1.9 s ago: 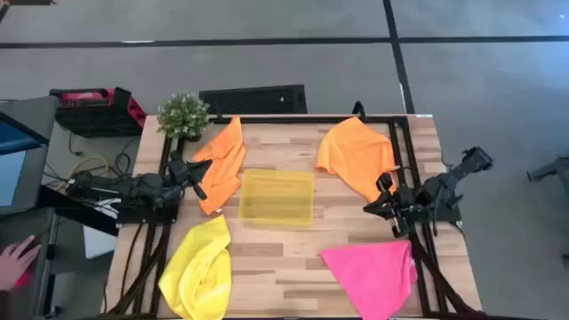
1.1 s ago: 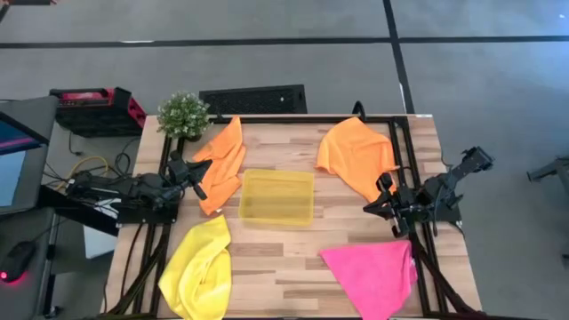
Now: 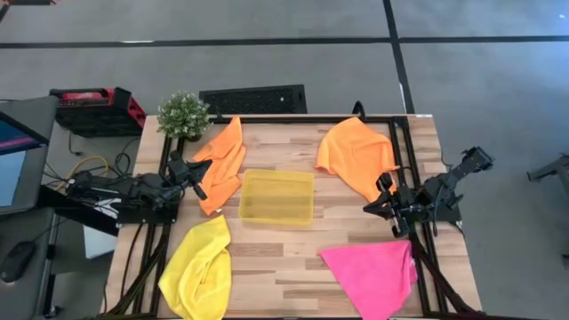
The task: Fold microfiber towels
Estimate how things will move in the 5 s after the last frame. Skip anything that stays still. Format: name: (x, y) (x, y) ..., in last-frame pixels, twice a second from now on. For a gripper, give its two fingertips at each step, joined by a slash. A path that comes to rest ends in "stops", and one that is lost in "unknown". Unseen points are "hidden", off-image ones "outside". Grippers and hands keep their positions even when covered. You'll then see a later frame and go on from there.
robot's left gripper: (213, 161)/(213, 161) (213, 160)/(213, 160) (206, 151)/(206, 151) (223, 143)/(223, 143) (225, 151)/(225, 151) (229, 148)/(229, 148) (236, 144)/(236, 144) (272, 139)/(272, 140) (306, 150)/(306, 157) (311, 149)/(312, 157) (310, 145)/(311, 153)
robot's right gripper: (364, 210)/(363, 207) (363, 210)/(363, 207) (371, 193)/(370, 190) (377, 158)/(377, 158) (374, 163)/(374, 162) (372, 169)/(373, 169) (380, 166)/(380, 166) (377, 167)/(378, 167) (379, 158)/(379, 158) (389, 169)/(390, 169) (388, 165)/(393, 163)

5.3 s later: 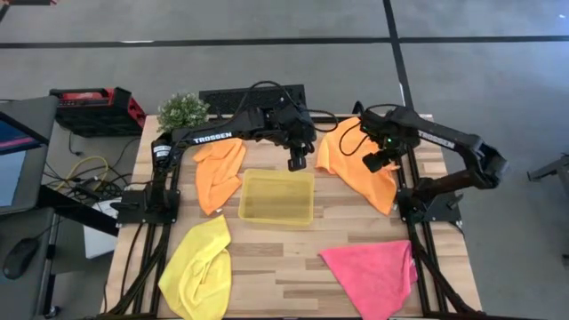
robot's left gripper: (310, 144)/(311, 151) (308, 144)/(309, 152) (308, 144)/(309, 152) (308, 144)/(309, 152) (308, 145)/(309, 152) (308, 145)/(309, 152) (308, 145)/(309, 152) (308, 145)/(309, 153) (303, 147)/(305, 155) (304, 152)/(307, 157) (322, 165)/(322, 172)
robot's right gripper: (385, 164)/(392, 160) (390, 171)/(396, 165) (387, 170)/(392, 165) (388, 171)/(391, 165) (388, 171)/(391, 165) (387, 167)/(389, 161) (387, 167)/(389, 160) (386, 167)/(386, 166) (383, 156)/(383, 156) (387, 154)/(387, 154) (388, 153)/(388, 153)

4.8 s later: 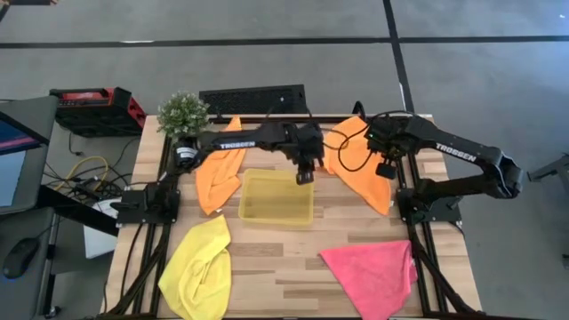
yellow plastic container: (276, 196) (275, 196) (274, 196) (274, 196) (293, 209) (309, 217) stops

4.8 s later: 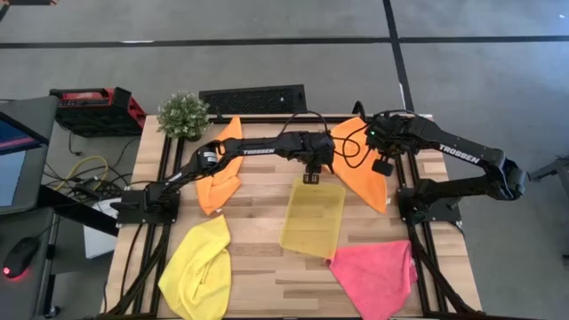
orange microfiber towel: (357, 160) (357, 160) (357, 160) (350, 159) (343, 160) (342, 161) (342, 162) (343, 164) (342, 162) stops
robot's left gripper: (321, 159)/(321, 166) (318, 160)/(318, 167) (317, 161)/(317, 162) (309, 150)/(309, 150) (289, 156)/(289, 156) (295, 157)/(295, 157) (295, 159)/(295, 159) (295, 159)/(295, 159) (295, 159)/(295, 159) (295, 157)/(295, 157) (293, 154)/(293, 154)
robot's right gripper: (383, 149)/(384, 148) (383, 148)/(383, 148) (383, 148)/(383, 148) (383, 142)/(383, 141) (385, 140)/(385, 139) (382, 142)/(384, 139) (377, 173)/(379, 162) (373, 200)/(371, 188) (365, 200)/(365, 188) (366, 203)/(367, 193) (366, 205)/(367, 196)

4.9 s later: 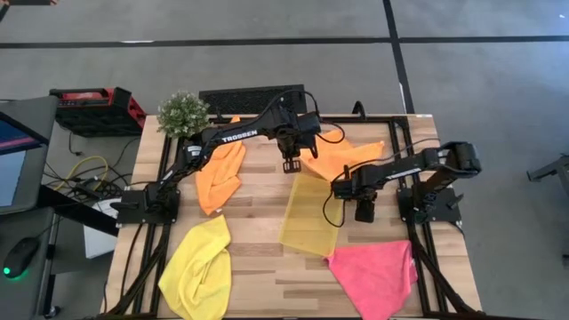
orange microfiber towel: (340, 160) (338, 156) (335, 152) (332, 146) (332, 128) (332, 116) (330, 121) (327, 140) (326, 147) stops
robot's left gripper: (294, 154)/(294, 154) (292, 155)/(292, 155) (288, 145)/(288, 145) (287, 117)/(287, 117) (286, 99)/(286, 99) (289, 75)/(289, 75) (281, 115)/(281, 115) (277, 146)/(277, 146) (280, 155)/(280, 155) (285, 137)/(285, 137) (287, 133)/(287, 133)
robot's right gripper: (366, 205)/(367, 195) (363, 199)/(363, 198) (374, 188)/(374, 188) (384, 154)/(384, 154) (397, 115)/(397, 115) (395, 88)/(395, 88) (383, 122)/(383, 122) (376, 151)/(376, 151) (371, 164)/(372, 164) (376, 153)/(376, 152) (377, 147)/(377, 147)

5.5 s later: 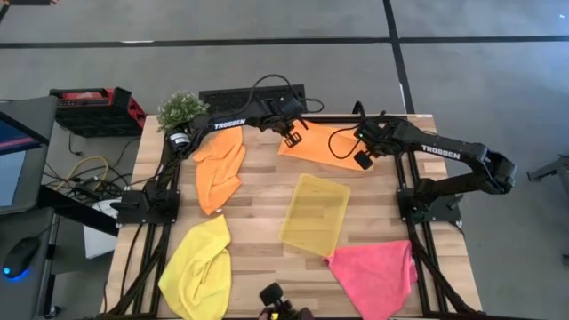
orange microfiber towel: (327, 146) (327, 146) (327, 146) (327, 146) (327, 146) (327, 146) (325, 146) (321, 145) (315, 144) (309, 144) (304, 143)
robot's left gripper: (289, 125)/(289, 125) (288, 126)/(292, 132) (288, 151)/(287, 157) (287, 151)/(287, 158) (295, 146)/(295, 153) (302, 143)/(302, 151) (302, 141)/(302, 149) (292, 143)/(293, 150) (287, 137)/(289, 145) (277, 141)/(279, 148) (275, 143)/(278, 150)
robot's right gripper: (373, 146)/(376, 144) (367, 152)/(374, 144) (364, 168)/(367, 159) (363, 175)/(364, 166) (363, 173)/(364, 164) (364, 170)/(366, 161) (366, 172)/(367, 165) (356, 154)/(356, 153) (331, 141)/(331, 141) (307, 135)/(307, 135) (294, 135)/(294, 134)

